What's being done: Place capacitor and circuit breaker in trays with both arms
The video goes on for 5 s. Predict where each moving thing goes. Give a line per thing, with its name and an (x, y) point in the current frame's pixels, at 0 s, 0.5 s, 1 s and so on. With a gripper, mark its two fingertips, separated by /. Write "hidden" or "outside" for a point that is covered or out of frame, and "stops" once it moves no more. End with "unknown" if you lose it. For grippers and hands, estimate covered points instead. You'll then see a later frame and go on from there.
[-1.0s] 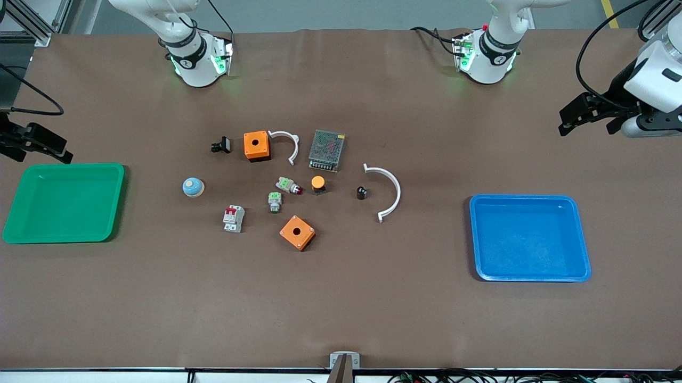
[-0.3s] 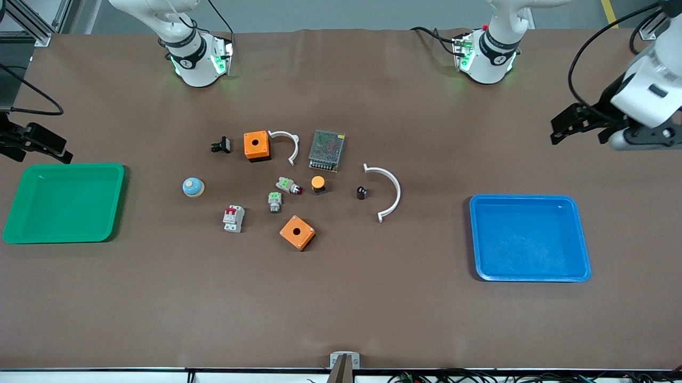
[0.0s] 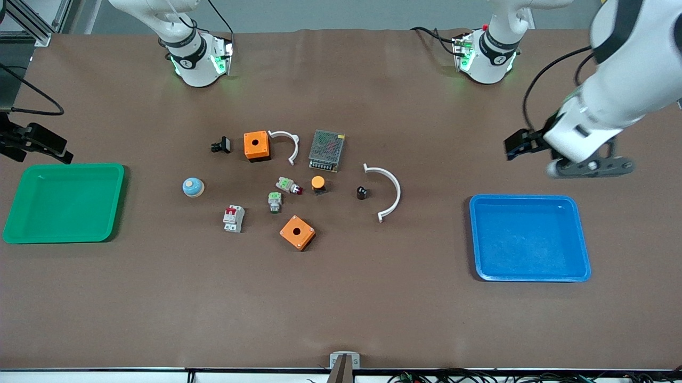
white circuit breaker with red switches: (233, 218) (233, 218) (233, 218) (233, 218) (233, 218) (233, 218) (233, 218) (224, 218) (161, 211) (50, 199) (49, 202)
small black cylindrical capacitor: (361, 193) (361, 193) (361, 193) hidden hidden hidden hidden (430, 230) (489, 240) (527, 238) (548, 237)
robot's left gripper: (510, 157)/(551, 155) (450, 182)/(487, 179) (376, 196)/(405, 190) (355, 199)/(373, 194) (354, 198)/(368, 194) (357, 197)/(366, 195) (375, 216)/(385, 213) (441, 237)/(452, 234) (492, 243)/(503, 241) (523, 241)/(534, 239) (545, 240)/(556, 239)
robot's right gripper: (27, 158)/(69, 160) (55, 172)/(96, 172) (117, 187)/(154, 187) (185, 197)/(218, 198) (208, 204)/(238, 204) (216, 215)/(244, 216) (225, 218)/(240, 219) (224, 220)/(235, 220) (149, 208)/(162, 209) (40, 199)/(54, 199) (36, 202)/(48, 202)

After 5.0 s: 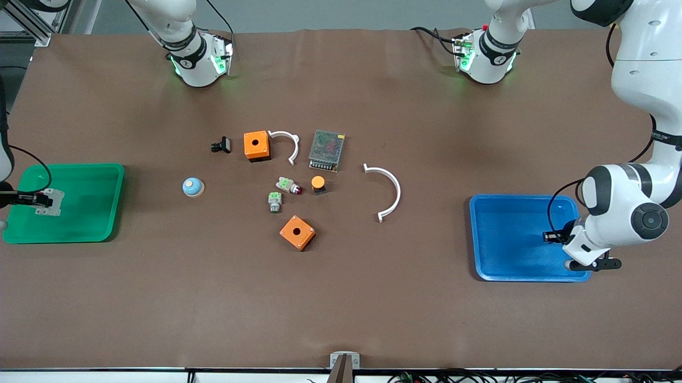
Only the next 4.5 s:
white circuit breaker with red switches: (49, 202) (64, 203) stops
robot's left gripper: (546, 240)/(557, 239) (548, 239)/(558, 239) (548, 245)/(578, 244) (561, 239)/(597, 240) (597, 201)/(642, 200) (596, 148)/(645, 148) (585, 120)/(632, 120) (574, 122)/(620, 121) (577, 127)/(623, 126) (575, 130)/(621, 130)
robot's right gripper: (37, 202)/(50, 202) (53, 203)/(65, 203) (57, 203)/(69, 203) (28, 202)/(57, 202) (24, 180)/(60, 180) (78, 182)/(114, 182) (69, 180)/(108, 179) (30, 170)/(73, 170) (24, 168)/(69, 168) (18, 167)/(64, 168)

